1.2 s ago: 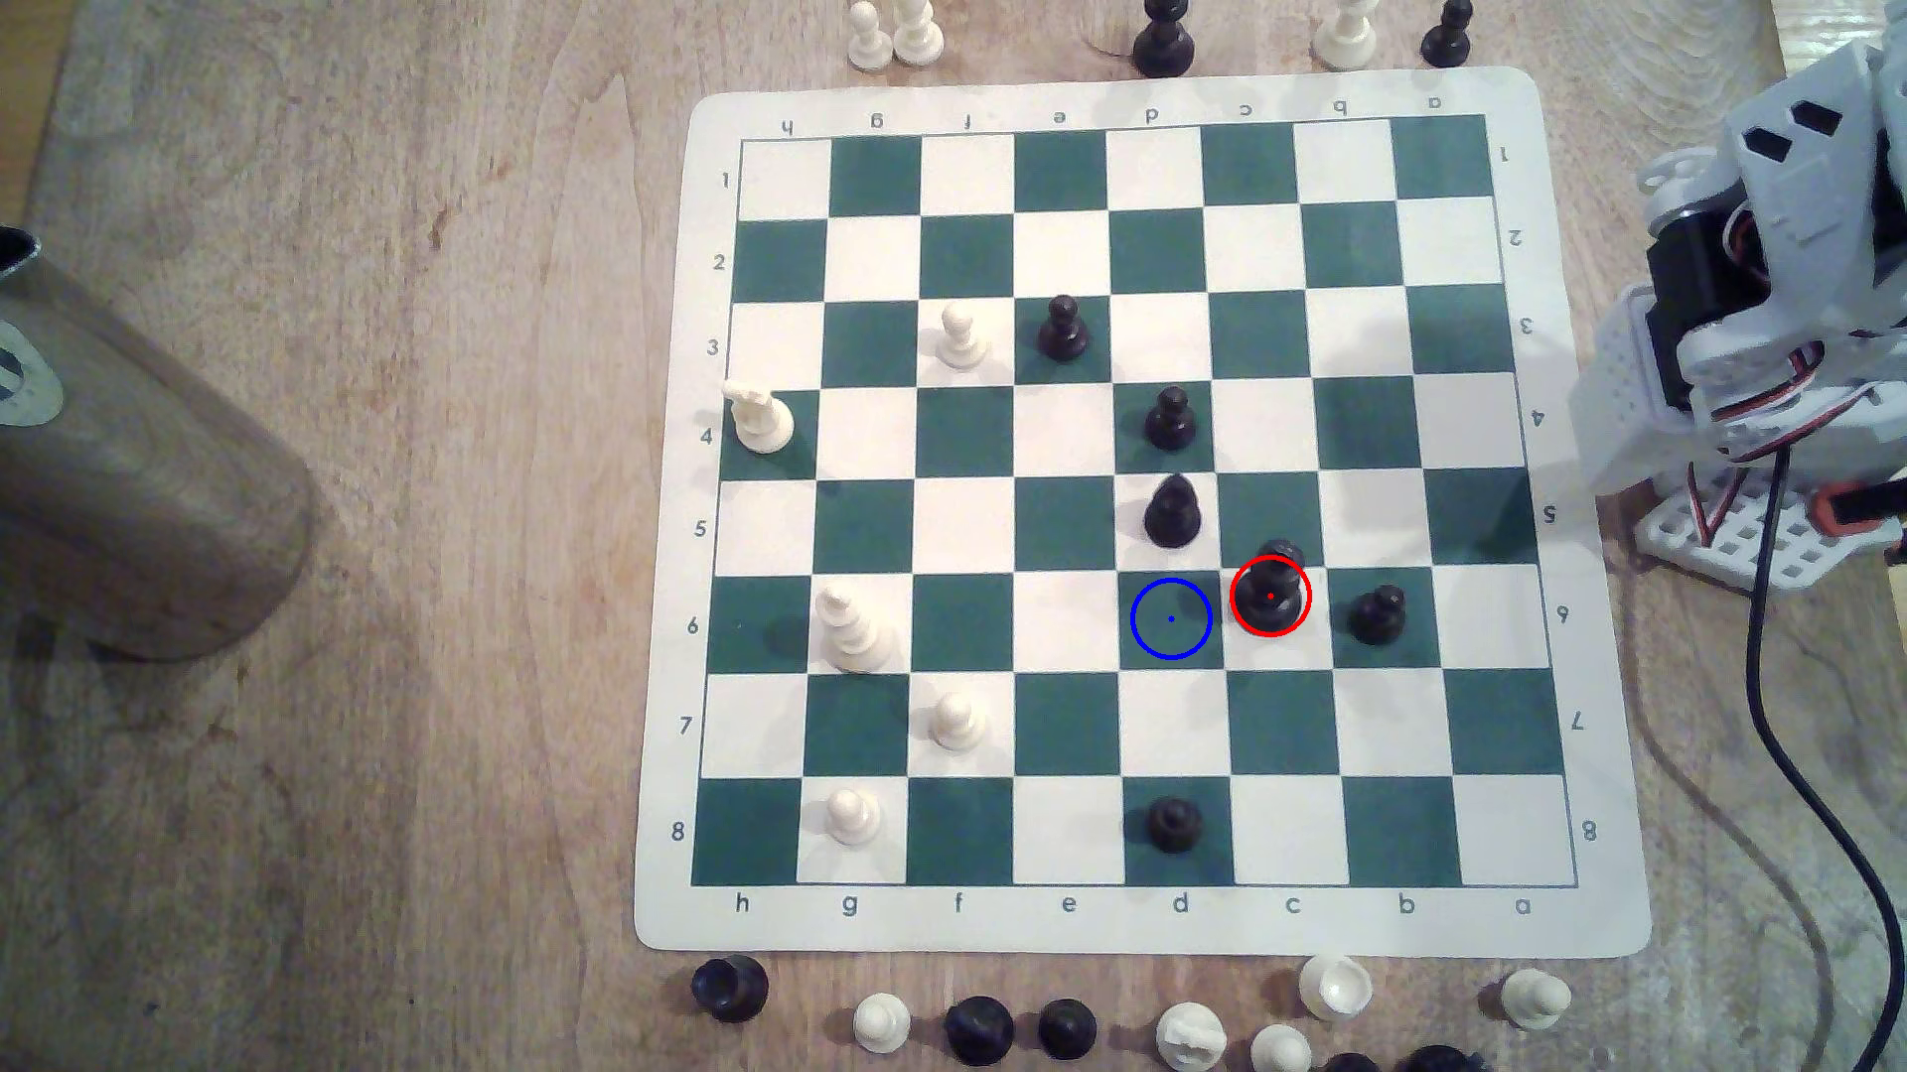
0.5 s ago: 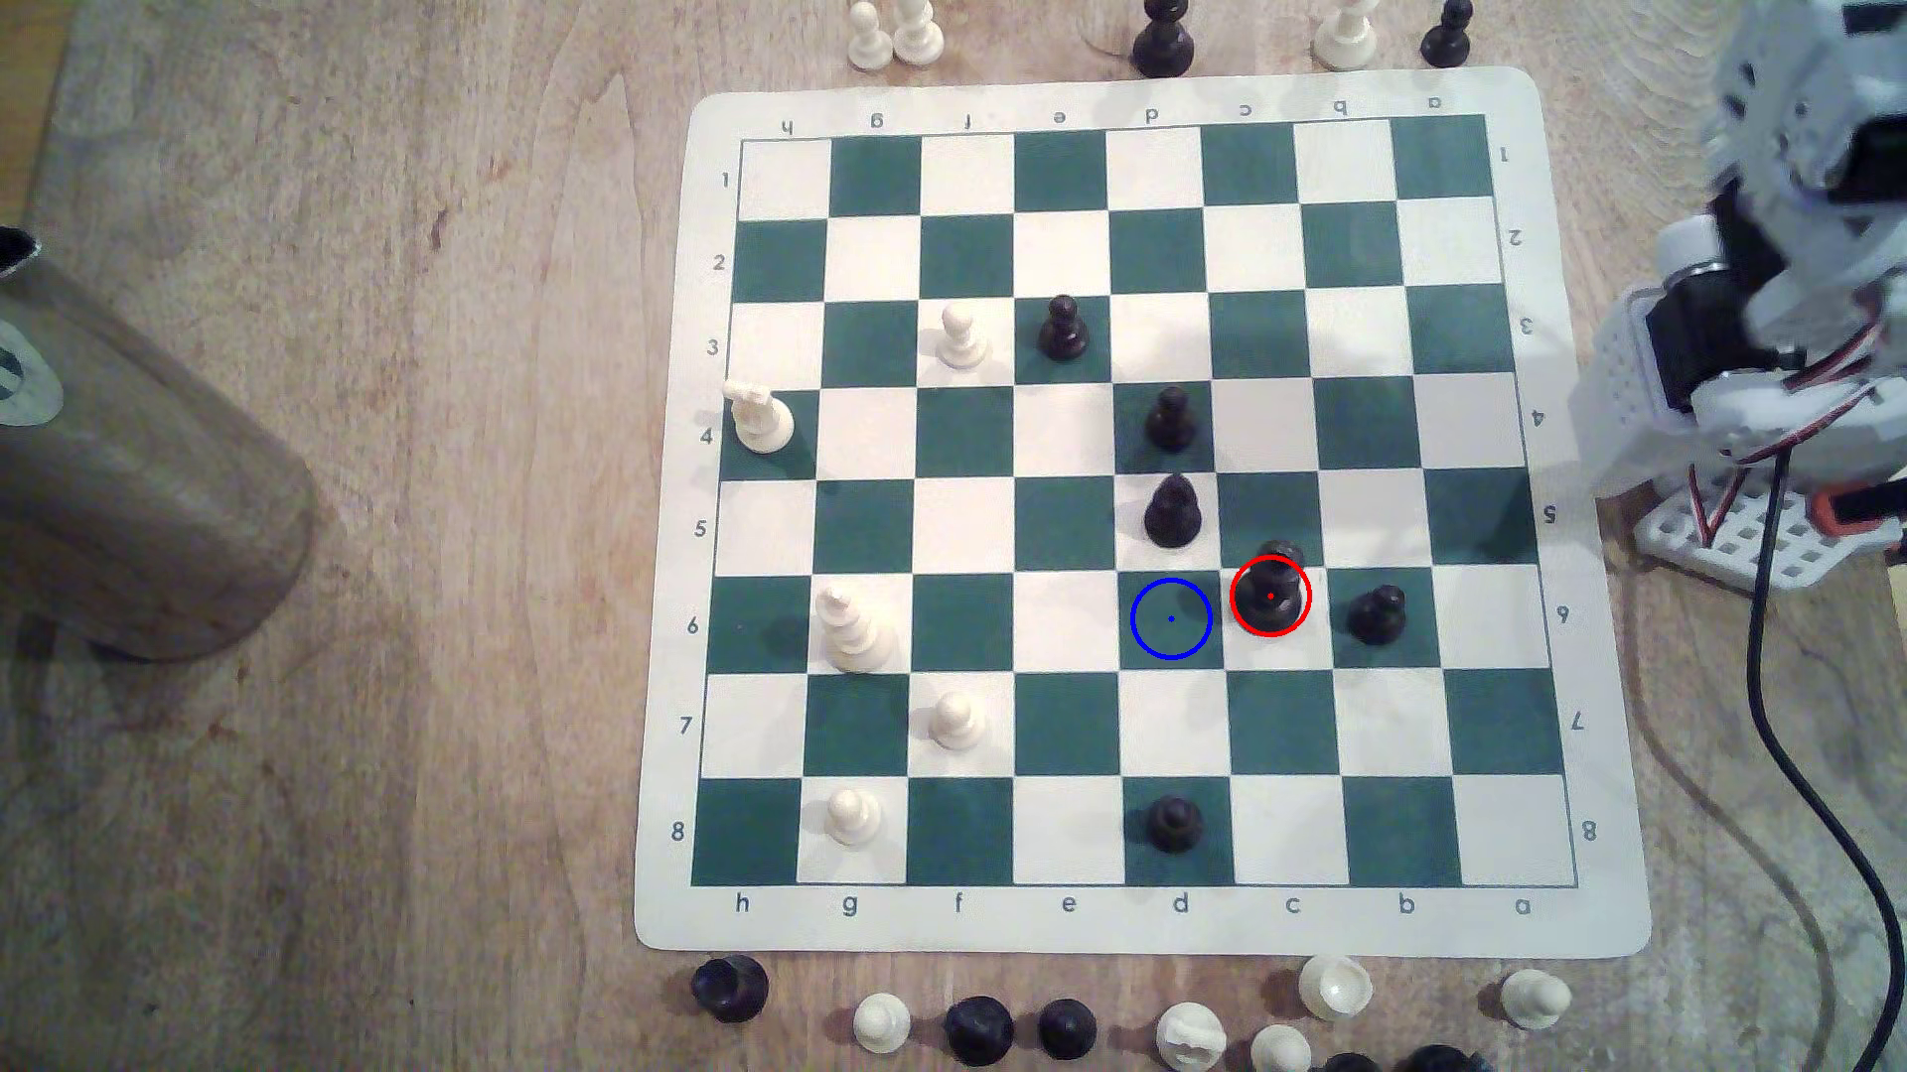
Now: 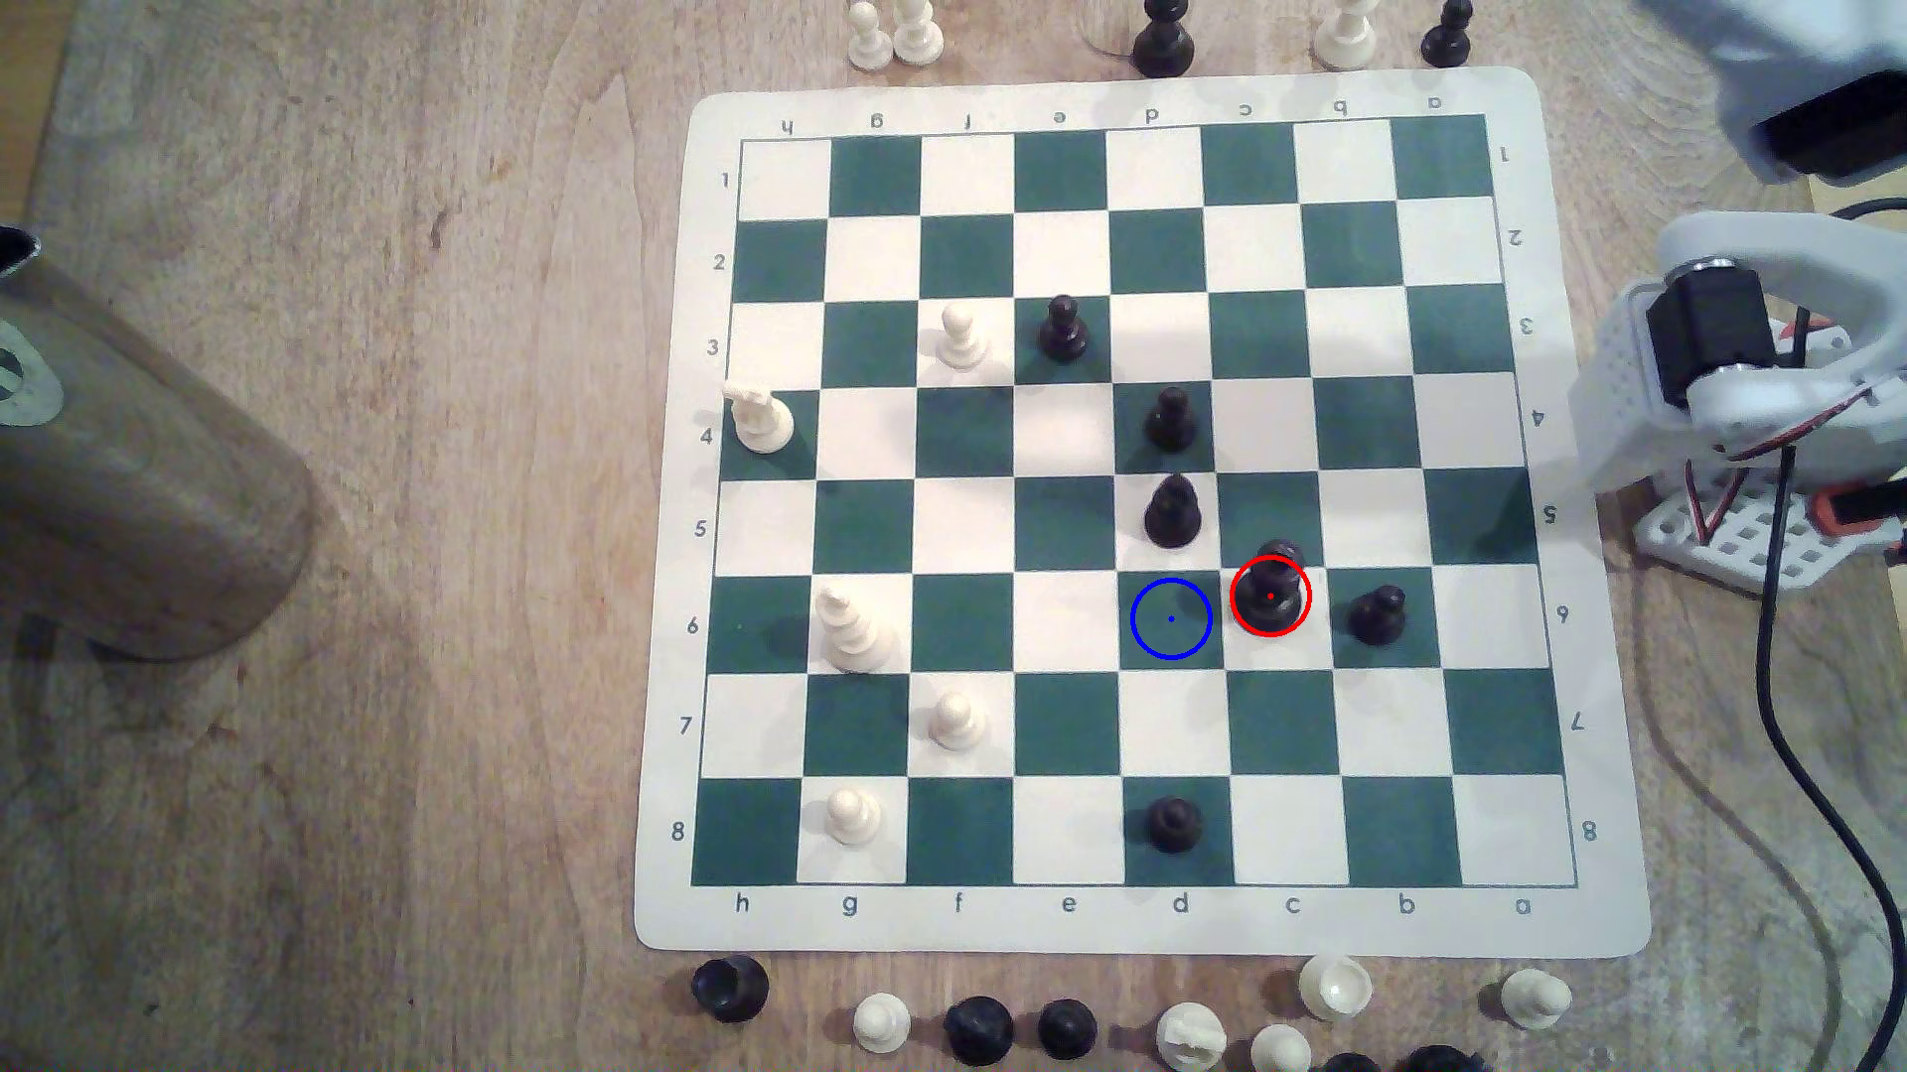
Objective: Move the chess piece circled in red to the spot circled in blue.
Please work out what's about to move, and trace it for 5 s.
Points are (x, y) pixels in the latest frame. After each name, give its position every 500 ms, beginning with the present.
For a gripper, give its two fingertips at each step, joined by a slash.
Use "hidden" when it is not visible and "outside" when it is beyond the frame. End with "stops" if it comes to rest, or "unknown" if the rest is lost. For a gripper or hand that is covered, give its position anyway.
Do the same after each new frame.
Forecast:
black chess king: (1269, 587) (1269, 587) (1269, 587) (1269, 587) (1269, 587) (1269, 587) (1270, 586) (1271, 584) (1281, 585) (1262, 601) (1201, 605)
gripper: outside (1339, 200)/(1357, 290) (1397, 401)/(1442, 509) (1349, 494)/(1381, 564) (1317, 529)/(1347, 597) (1293, 550)/(1323, 616) (1262, 543)/(1286, 599) (1270, 554)/(1285, 588) (1289, 544)/(1300, 568) (1265, 559)/(1276, 584) (1193, 561)/(1202, 587)

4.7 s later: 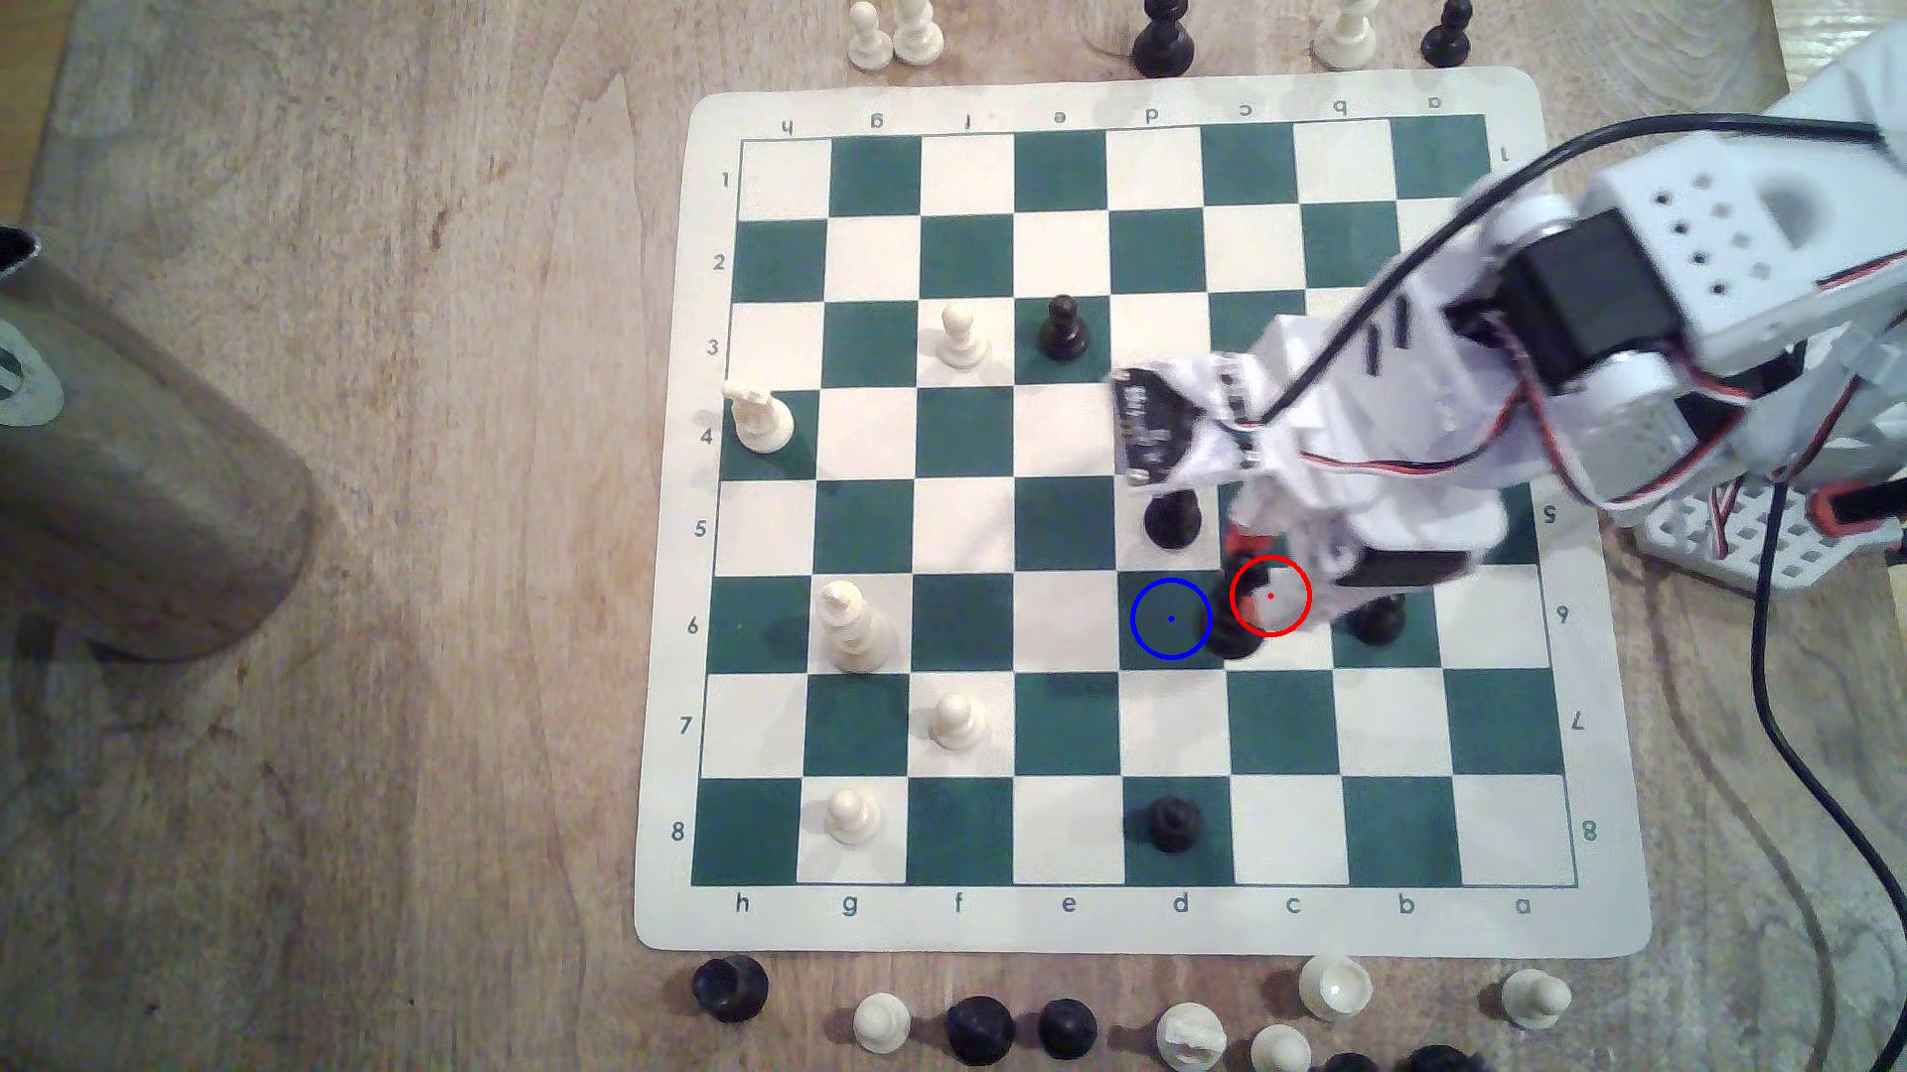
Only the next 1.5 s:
black chess king: (1236, 610) (1177, 601) stops
gripper: (1234, 571)/(1244, 596) (1175, 563)/(1184, 588) (1164, 570)/(1172, 595) (1171, 572)/(1192, 637)

